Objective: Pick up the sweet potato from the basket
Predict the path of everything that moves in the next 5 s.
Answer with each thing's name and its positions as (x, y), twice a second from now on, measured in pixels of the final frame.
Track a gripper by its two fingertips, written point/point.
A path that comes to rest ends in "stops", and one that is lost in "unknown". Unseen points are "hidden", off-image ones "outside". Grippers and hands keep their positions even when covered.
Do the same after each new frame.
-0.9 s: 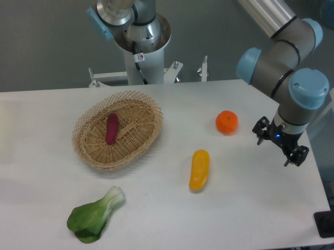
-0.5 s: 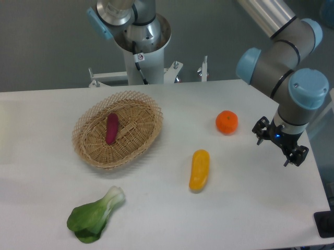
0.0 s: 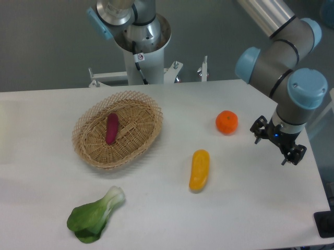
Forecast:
purple sweet potato: (112, 129) (112, 129) (112, 129) (112, 129) (112, 129) (112, 129) (112, 129) (112, 129) (114, 129) (119, 134) (144, 142)
gripper: (285, 163)/(260, 143) (257, 159)/(233, 140) (198, 153)/(176, 133) (150, 145)/(128, 127) (131, 136)/(109, 121) (125, 133)/(102, 119) (124, 131)/(101, 118) (121, 135)/(101, 125) (116, 135)/(107, 131) (116, 137)/(110, 134) (141, 149)/(134, 146)

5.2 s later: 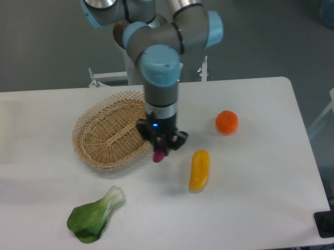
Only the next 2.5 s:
purple sweet potato: (163, 147) (212, 153) (247, 157) (268, 158) (275, 157) (281, 157)
gripper: (165, 153)/(157, 150) (214, 159)/(206, 157) (251, 163)/(243, 160) (271, 164)/(263, 160) (282, 166)/(274, 162) (286, 164)/(279, 160)

